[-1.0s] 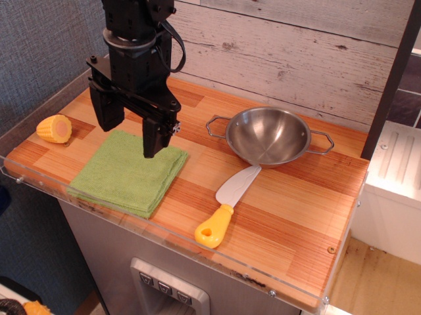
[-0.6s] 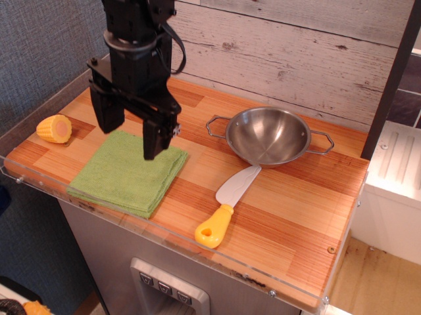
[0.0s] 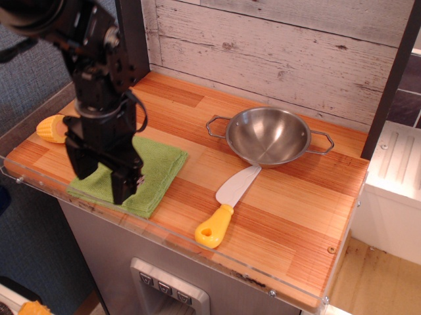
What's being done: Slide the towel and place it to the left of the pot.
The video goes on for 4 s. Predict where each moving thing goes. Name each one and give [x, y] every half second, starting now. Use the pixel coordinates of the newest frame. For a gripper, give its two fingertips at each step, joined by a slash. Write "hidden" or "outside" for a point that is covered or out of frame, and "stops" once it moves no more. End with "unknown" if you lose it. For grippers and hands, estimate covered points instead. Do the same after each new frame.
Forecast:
green folded towel: [129, 173] [129, 173] [129, 173] [133, 157] [141, 131] [165, 122] [190, 113] [199, 110] [199, 110]
black robot gripper: [83, 178]/[120, 203] [88, 170]/[124, 191] [87, 166]/[122, 185] [94, 156]/[127, 173] [103, 130]/[136, 144] [129, 102]/[162, 117] [155, 74]/[189, 89] [153, 58]/[189, 73] [132, 51]/[172, 64]

